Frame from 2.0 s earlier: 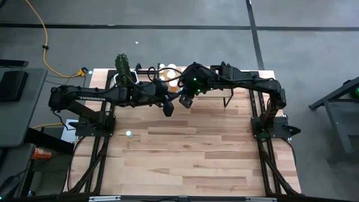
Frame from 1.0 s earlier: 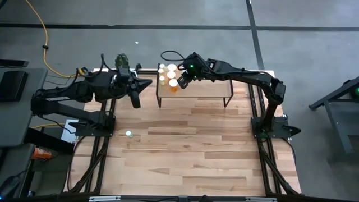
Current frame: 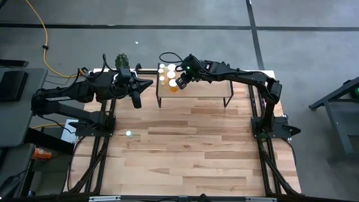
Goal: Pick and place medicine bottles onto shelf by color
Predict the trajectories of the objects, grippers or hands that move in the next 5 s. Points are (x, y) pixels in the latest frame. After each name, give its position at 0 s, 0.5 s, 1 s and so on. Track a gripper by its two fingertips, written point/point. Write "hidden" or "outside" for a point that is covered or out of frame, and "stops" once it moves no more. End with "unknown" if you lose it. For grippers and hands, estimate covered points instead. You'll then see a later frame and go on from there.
robot's left gripper: (153, 81)/(153, 81) (153, 81)/(153, 81) (153, 81)/(153, 81) (153, 81)/(153, 81) (155, 89)/(155, 89) (156, 113)/(156, 113) (157, 112)/(157, 114) (147, 109)/(148, 122) (127, 126)/(128, 138) stops
robot's right gripper: (181, 76)/(185, 73) (181, 77)/(184, 74) (180, 77)/(184, 74) (182, 79)/(187, 75) (198, 106)/(201, 100) (199, 111)/(200, 106) (199, 113)/(200, 107) stops

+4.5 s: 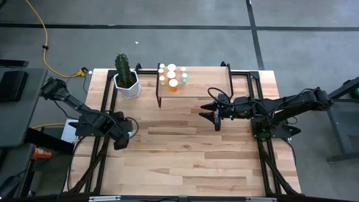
robot's left gripper: (126, 127)/(127, 139) (129, 128)/(129, 139) (130, 132)/(130, 137) (130, 133)/(130, 136) (141, 127)/(140, 132) (171, 87)/(171, 92) (185, 85)/(185, 90) (185, 83)/(184, 87) (185, 83)/(185, 88) (186, 81)/(186, 89) (182, 79)/(183, 91)

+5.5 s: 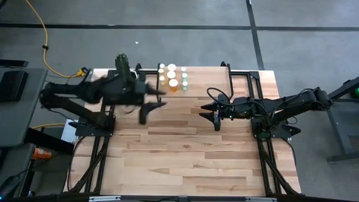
robot's left gripper: (167, 93)/(168, 102) (142, 97)/(142, 98) (143, 104)/(143, 104) (143, 104)/(143, 104) (143, 111)/(143, 111) (141, 114)/(141, 114) stops
robot's right gripper: (199, 114)/(201, 108) (199, 113)/(200, 107) (212, 93)/(212, 93) (227, 91)/(227, 91) (226, 94)/(226, 94) (225, 94)/(225, 94) (233, 100)/(233, 100) (232, 111)/(232, 111) (225, 114)/(225, 114) stops

